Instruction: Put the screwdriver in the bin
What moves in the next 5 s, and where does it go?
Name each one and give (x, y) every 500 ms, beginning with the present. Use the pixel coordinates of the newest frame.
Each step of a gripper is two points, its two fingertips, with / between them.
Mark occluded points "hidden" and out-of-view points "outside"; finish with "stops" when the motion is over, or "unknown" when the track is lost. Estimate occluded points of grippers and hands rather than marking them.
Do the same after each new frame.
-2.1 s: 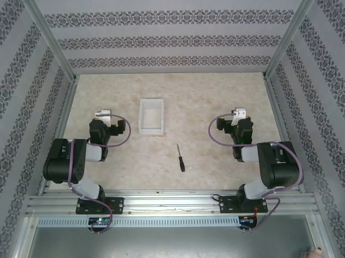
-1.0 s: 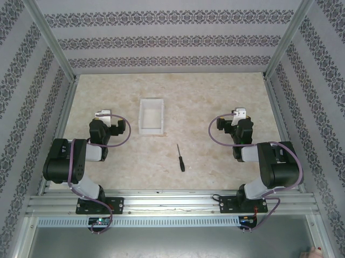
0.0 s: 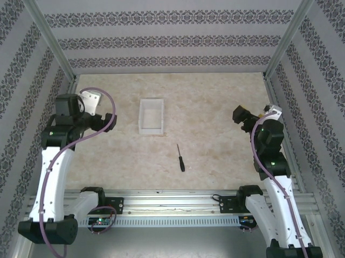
left gripper: (91, 108)/(110, 116) (91, 123)/(108, 132) (93, 126)/(109, 135) (93, 126)/(110, 134) stops
right gripper: (241, 106)/(262, 115) (198, 146)/(216, 139) (180, 155)/(194, 150) (176, 157)/(189, 154) (177, 158)/(187, 156) (178, 159)/(185, 157) (179, 159)/(183, 158) (182, 155)/(187, 154) (186, 150)/(190, 149) (189, 149)/(193, 147) (182, 140)/(187, 139)

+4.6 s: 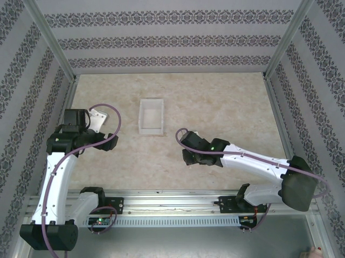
left gripper: (95, 125)/(112, 133) (94, 124)/(112, 133) (92, 124)/(110, 132) (88, 124)/(107, 134) (88, 125)/(107, 135) (88, 127)/(107, 137) (88, 128)/(107, 138) (88, 128)/(107, 138) (91, 126)/(109, 135) (92, 120)/(110, 128) (93, 113)/(111, 120)
right gripper: (189, 148)/(194, 147) (181, 138)/(185, 137) (170, 128)/(175, 127) (154, 117)/(158, 116) (148, 115)/(153, 114) (147, 116)/(151, 115) (146, 117)/(151, 116) (144, 118)/(155, 116) (143, 110)/(156, 106) (160, 103)/(175, 98) (192, 119)/(209, 113)

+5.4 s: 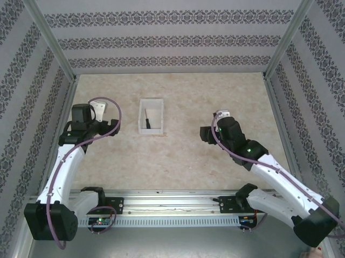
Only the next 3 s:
left gripper: (94, 115)/(114, 120) (93, 118)/(115, 121) (93, 121)/(116, 123) (93, 125)/(117, 127) (93, 128)/(117, 129) (94, 124)/(118, 125) (95, 120)/(119, 120)
right gripper: (209, 127)/(229, 123) (214, 122)/(237, 119) (220, 118)/(245, 117) (223, 119)/(250, 120) (226, 120)/(253, 122) (224, 119)/(251, 119) (223, 118)/(249, 117)

